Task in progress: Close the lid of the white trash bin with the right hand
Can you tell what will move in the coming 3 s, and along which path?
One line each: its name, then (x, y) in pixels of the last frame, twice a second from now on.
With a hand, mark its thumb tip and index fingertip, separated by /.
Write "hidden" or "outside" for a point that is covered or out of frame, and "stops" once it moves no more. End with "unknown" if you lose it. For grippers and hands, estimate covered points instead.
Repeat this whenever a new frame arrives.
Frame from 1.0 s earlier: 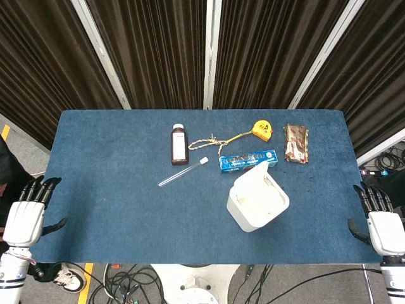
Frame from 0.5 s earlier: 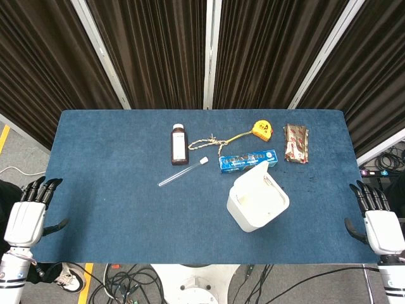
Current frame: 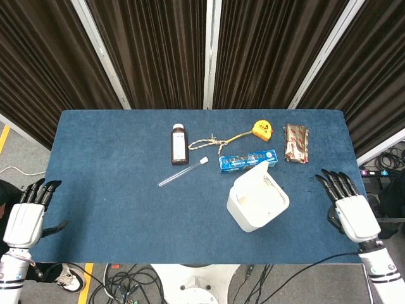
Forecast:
white trash bin lid: (251, 180) (251, 180) (252, 181) (255, 186) (257, 192) (258, 195) (259, 196)
right robot hand: (328, 217)/(316, 175) (287, 193)/(262, 158) (265, 196)/(236, 166) (272, 205)/(243, 174) (280, 218)/(251, 187) (281, 220)/(254, 191) (293, 217)/(268, 183)

